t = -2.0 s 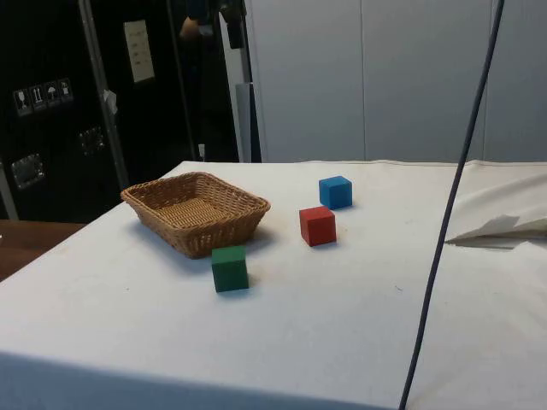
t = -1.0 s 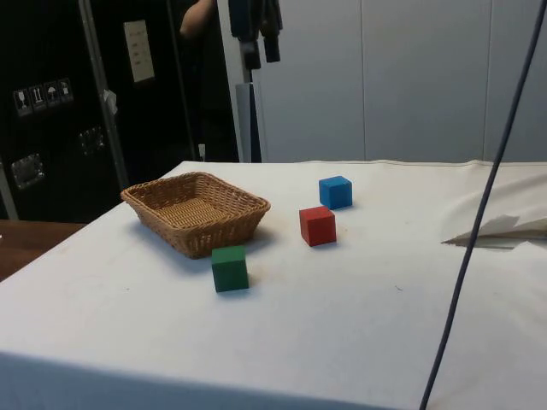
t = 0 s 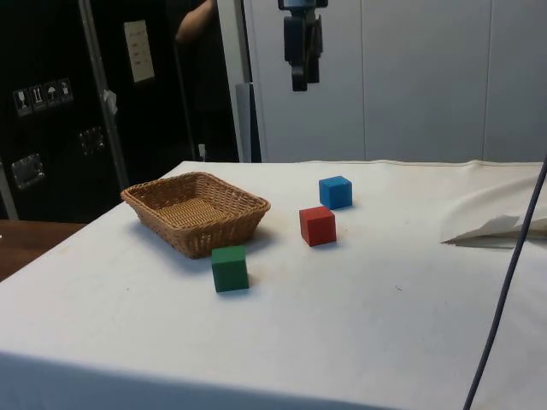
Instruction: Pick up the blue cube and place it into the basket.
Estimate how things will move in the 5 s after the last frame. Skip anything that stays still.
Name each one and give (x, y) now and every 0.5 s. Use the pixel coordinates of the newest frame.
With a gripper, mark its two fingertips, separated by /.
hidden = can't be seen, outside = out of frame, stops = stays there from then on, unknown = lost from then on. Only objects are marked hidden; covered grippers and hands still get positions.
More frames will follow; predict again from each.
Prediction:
robot gripper: (300, 89)/(313, 81) (309, 101)/(320, 91) (318, 114)/(326, 102) (328, 124)/(334, 110) (332, 133)/(338, 119) (334, 146)/(337, 129) (333, 159)/(334, 141) (336, 172)/(333, 154) (339, 178)/(332, 161) (342, 182)/(330, 166) (343, 190)/(329, 174)

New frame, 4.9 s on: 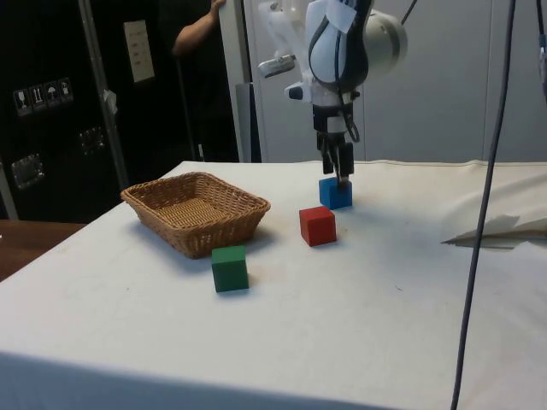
blue cube: (335, 192) (335, 192) (332, 190) (329, 188) (311, 174) (289, 168) (269, 155) (252, 151) (234, 148) (217, 154) (202, 163)
robot gripper: (343, 188)/(329, 173) (345, 196)/(330, 181) (341, 194)/(329, 182) (338, 192)/(327, 182) (319, 179)/(310, 169) (296, 174)/(288, 164) (276, 161)/(269, 151) (258, 158)/(252, 148) (241, 155)/(234, 145) (223, 160)/(217, 150) (207, 170)/(202, 159)

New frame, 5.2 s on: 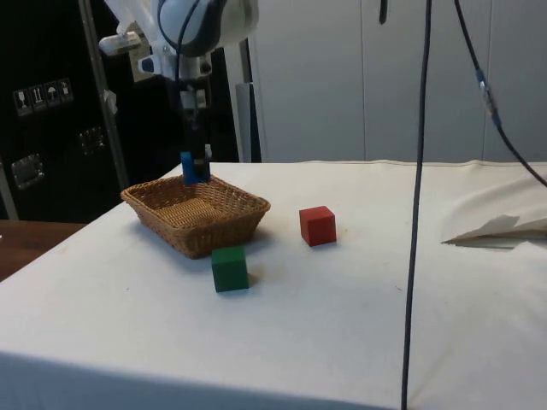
blue cube: (196, 167) (193, 187) (192, 199) (192, 203) stops
robot gripper: (200, 173)/(196, 162) (197, 193)/(194, 182) (196, 207)/(193, 194) (195, 210)/(192, 195) (195, 211)/(191, 193) (192, 197)/(189, 179) (187, 173)/(185, 157) (185, 145)/(185, 131) (186, 113)/(186, 101) (187, 84)/(188, 74) (192, 57)/(193, 49)

